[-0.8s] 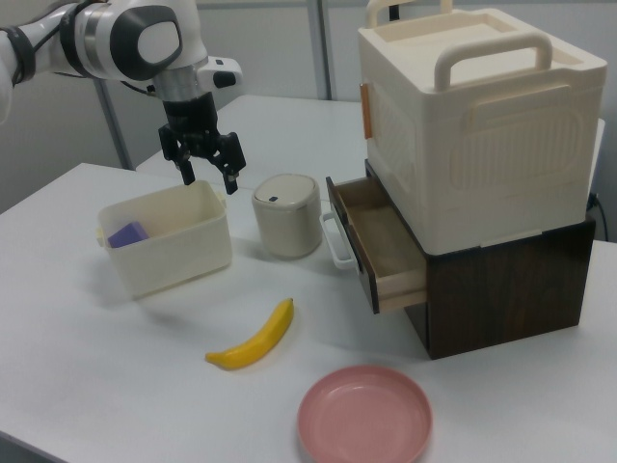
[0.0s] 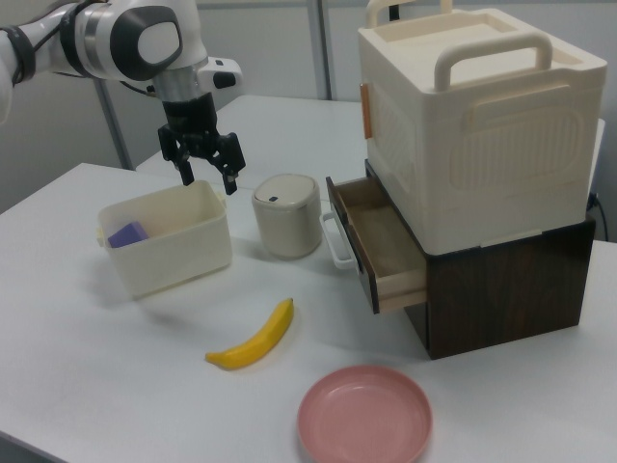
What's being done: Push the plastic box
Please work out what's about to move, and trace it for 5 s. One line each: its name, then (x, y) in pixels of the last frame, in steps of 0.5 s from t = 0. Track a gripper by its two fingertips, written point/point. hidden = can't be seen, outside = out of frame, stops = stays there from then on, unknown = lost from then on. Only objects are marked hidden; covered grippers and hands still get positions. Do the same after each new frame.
gripper: (231, 192)/(192, 184) (231, 192)/(192, 184) (231, 193)/(192, 185) (231, 194)/(190, 186) (230, 202)/(180, 203) (219, 212)/(171, 220) (213, 225)/(169, 237) (193, 229)/(150, 242) (197, 233)/(156, 248) (191, 230)/(150, 245) (224, 211)/(179, 221)

